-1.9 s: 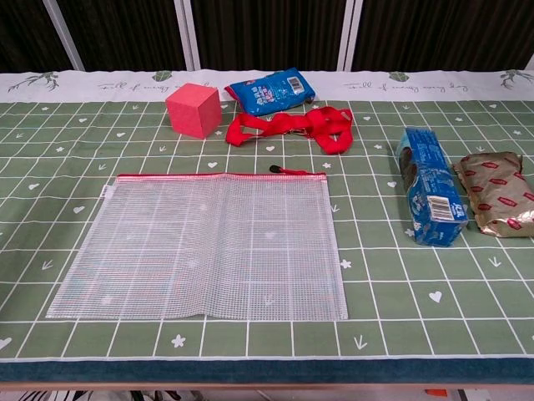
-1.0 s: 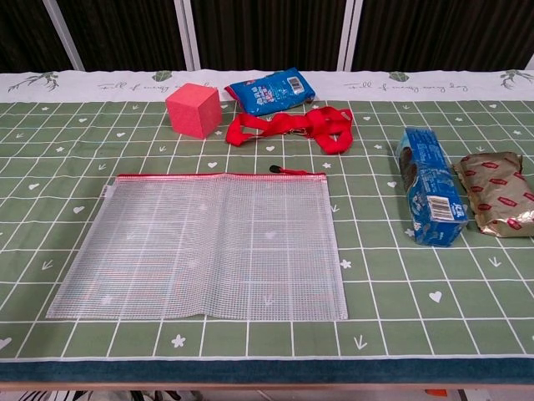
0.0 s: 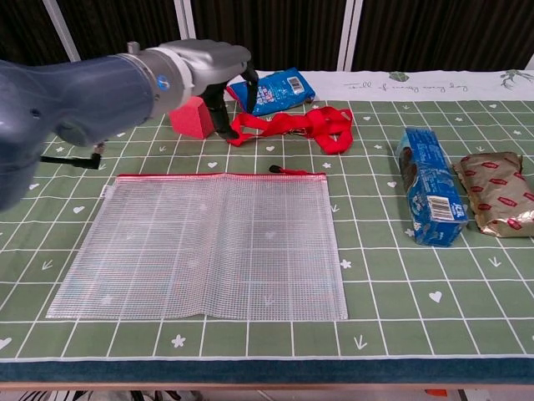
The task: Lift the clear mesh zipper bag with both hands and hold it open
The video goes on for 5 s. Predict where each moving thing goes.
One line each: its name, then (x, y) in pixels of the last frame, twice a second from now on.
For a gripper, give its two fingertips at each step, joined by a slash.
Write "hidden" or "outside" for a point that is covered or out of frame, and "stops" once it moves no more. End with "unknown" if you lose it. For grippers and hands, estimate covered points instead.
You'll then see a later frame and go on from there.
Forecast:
clear mesh zipper bag: (210, 244) (210, 244) (210, 244) (210, 244) (210, 244) (210, 244) (210, 244) (213, 240) (246, 216) (284, 190) (304, 178)
left gripper: (236, 137)/(250, 112) (267, 160)/(278, 139) (280, 172)/(290, 154) (285, 176)/(295, 161) (284, 177)/(291, 168) (281, 180)/(285, 175) (287, 167)/(292, 163) (309, 133)/(314, 130) (333, 81)/(341, 78) (356, 38)/(364, 36) (372, 15)/(380, 13)
right gripper: outside outside outside outside outside outside outside outside outside (514, 33)/(529, 65) (402, 48)/(433, 80)

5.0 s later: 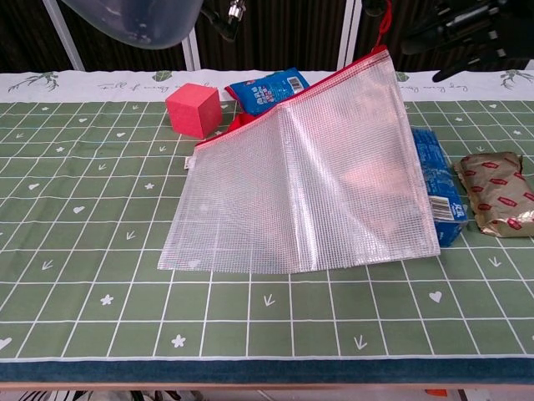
clear mesh zipper bag: (304, 178) (310, 174) (311, 175) (311, 174) (310, 169) (324, 155) (344, 145) (361, 126) (353, 106) (332, 82) (332, 65)
left gripper: (372, 15)/(380, 13) (374, 7)/(382, 4) (372, 6)/(381, 4) (370, 7)/(378, 4) (369, 9)/(377, 6) (347, 15)/(356, 11) (313, 23)/(322, 18) (297, 34)/(305, 27) (260, 30)/(268, 23) (204, 13)/(213, 6) (167, 2)/(175, 1)
right gripper: (402, 48)/(433, 80) (369, 58)/(402, 95) (375, 57)/(405, 97) (378, 54)/(405, 97) (377, 46)/(400, 93) (384, 25)/(407, 77) (392, 6)/(420, 60) (406, 1)/(432, 41) (419, 0)/(441, 23) (431, 0)/(452, 19) (441, 0)/(461, 18)

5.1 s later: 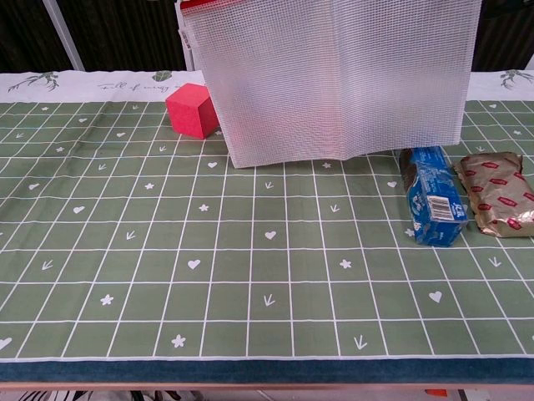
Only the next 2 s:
clear mesh zipper bag: (334, 62) (344, 58) (344, 60) (330, 117) (324, 130)
left gripper: (160, 0)/(169, 0) outside outside (146, 23)/(159, 0) (60, 83)/(62, 10)
right gripper: (442, 0)/(463, 18) (455, 0)/(476, 20) (459, 0)/(480, 21) outside outside

